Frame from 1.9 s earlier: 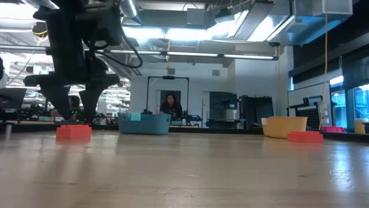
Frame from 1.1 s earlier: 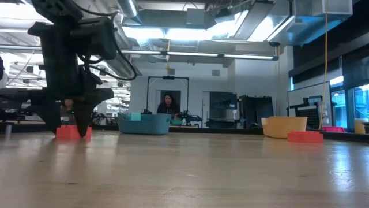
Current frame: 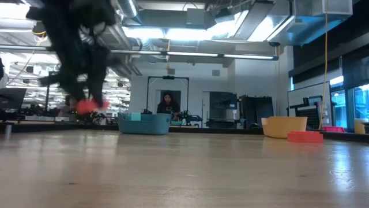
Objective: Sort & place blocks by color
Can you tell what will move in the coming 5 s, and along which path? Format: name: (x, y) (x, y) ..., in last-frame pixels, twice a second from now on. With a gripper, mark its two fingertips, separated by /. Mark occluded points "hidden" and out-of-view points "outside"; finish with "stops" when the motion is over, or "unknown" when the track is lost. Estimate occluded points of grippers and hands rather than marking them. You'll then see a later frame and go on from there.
robot's left gripper: (91, 111)/(101, 109) outside outside outside outside outside outside outside outside outside outside

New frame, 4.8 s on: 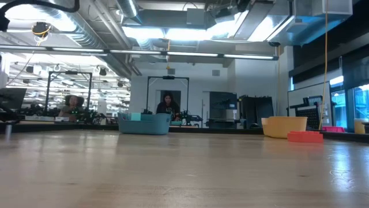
robot's left gripper: outside outside outside outside outside outside outside outside outside (105, 19)/outside outside

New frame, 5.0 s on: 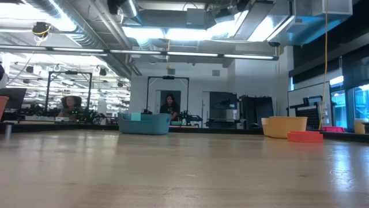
robot's right gripper: outside outside outside (228, 20)/(232, 34) (259, 59)/(267, 68) (281, 73)/(290, 78) (280, 73)/(289, 78) (278, 83)/(288, 87) (286, 104)/(301, 105) (295, 121)/(311, 126) (289, 108)/(304, 111)

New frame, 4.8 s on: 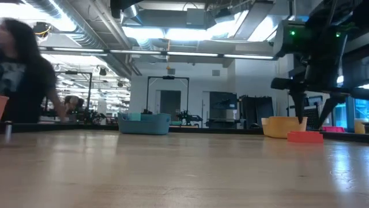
red toy block: (305, 137) (305, 137) (305, 137) (305, 137) (305, 136) (276, 111) (206, 49) (185, 16) (193, 4) stops
robot's left gripper: outside outside outside outside outside outside (140, 1)/outside (148, 6)/outside (159, 19)/outside (163, 24)/(167, 2) (165, 21)/(169, 2)
robot's right gripper: (300, 123)/(316, 127) (292, 99)/(295, 103) (318, 125)/(307, 125) (309, 128)/(293, 128) (309, 141)/(295, 139) (286, 130)/(282, 129) (197, 51)/(199, 58) (178, 6)/(179, 17) outside outside outside

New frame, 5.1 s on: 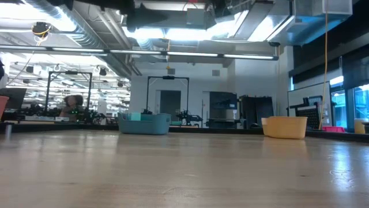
red toy block: (193, 1) hidden hidden hidden hidden hidden hidden hidden (156, 3) (140, 2) (140, 2)
robot's left gripper: (168, 18)/outside (188, 13)/outside (191, 6)/outside (193, 0)/outside outside outside outside outside (170, 4)/outside (153, 2)/outside (153, 1)/outside
robot's right gripper: outside outside outside outside outside outside outside outside outside/(226, 7) outside/(230, 9) outside/(229, 8)

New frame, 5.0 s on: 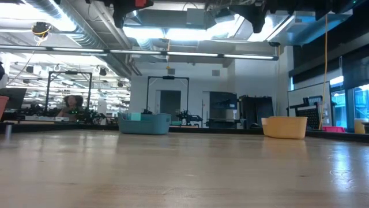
red toy block: (140, 2) (138, 1) (137, 1) (131, 0) hidden hidden hidden hidden hidden hidden hidden
robot's left gripper: (153, 1)/outside outside (151, 2)/outside outside outside outside outside outside outside (89, 15)/outside outside

